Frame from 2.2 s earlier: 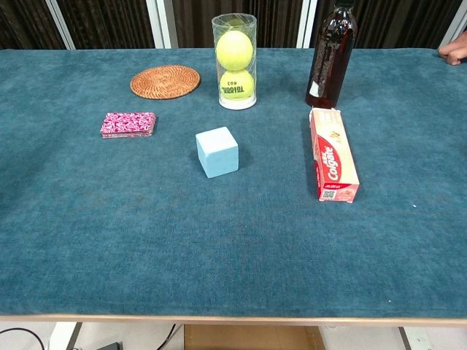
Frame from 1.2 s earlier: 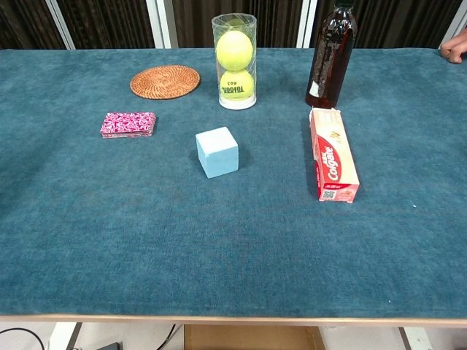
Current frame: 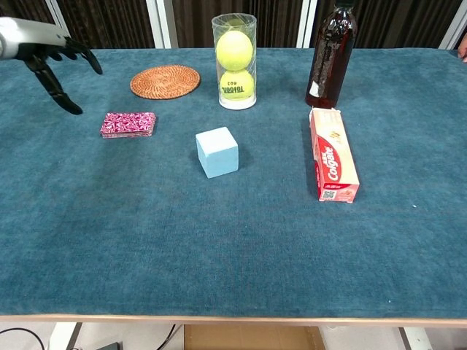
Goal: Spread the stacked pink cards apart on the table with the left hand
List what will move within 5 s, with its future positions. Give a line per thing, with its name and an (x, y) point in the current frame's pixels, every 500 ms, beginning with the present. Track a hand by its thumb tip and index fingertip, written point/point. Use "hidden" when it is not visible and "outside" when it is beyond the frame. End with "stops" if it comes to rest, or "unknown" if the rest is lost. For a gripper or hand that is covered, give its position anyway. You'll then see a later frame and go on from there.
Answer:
pink patterned cards: (128, 123) (128, 123) (128, 123) (128, 123) (128, 123) (128, 122) (126, 118) (123, 116) (112, 127) (87, 144) (117, 155)
pink patterned cards: (128, 125) (128, 125) (128, 125) (128, 125) (128, 125) (128, 125) (126, 121) (123, 118) (112, 129) (87, 146) (117, 157)
left robot hand: (80, 112)/(101, 72) (101, 125)/(118, 93) (114, 132)/(128, 103) (119, 135)/(132, 109) (124, 137)/(135, 112) (124, 136)/(134, 112) (122, 132)/(132, 108) (119, 129)/(130, 105) (106, 143)/(121, 115) (81, 162)/(97, 130) (112, 171)/(125, 140)

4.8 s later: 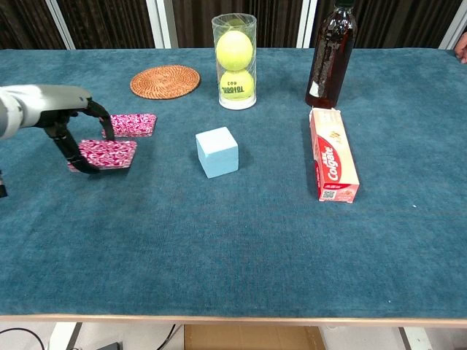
pink patterned cards: (103, 155) (139, 155) (144, 161) (145, 159) (146, 160) (146, 160) (146, 160) (146, 161) (147, 159) (147, 154) (149, 138)
pink patterned cards: (103, 157) (139, 157) (144, 163) stops
left robot hand: (97, 171)/(111, 140) (134, 171)/(145, 141) (139, 179)/(152, 148) (140, 174)/(153, 144) (139, 173)/(154, 143) (140, 175)/(154, 146) (139, 176)/(152, 147) (140, 177)/(151, 147) (141, 174)/(152, 145) (140, 169)/(152, 140) (142, 151)/(154, 124)

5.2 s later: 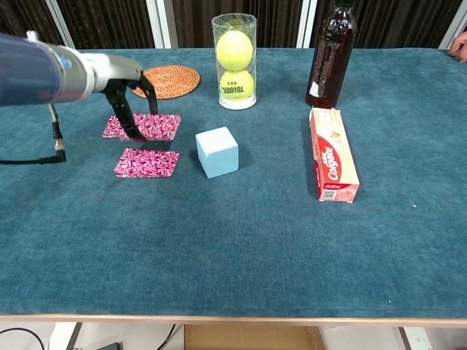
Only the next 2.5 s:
pink patterned cards: (150, 128) (178, 111) (196, 117) (199, 123) stops
left robot hand: (144, 141)/(155, 114) (173, 123)/(181, 99) (192, 129)/(199, 106) (193, 134)/(203, 101) (166, 106)/(184, 63) outside

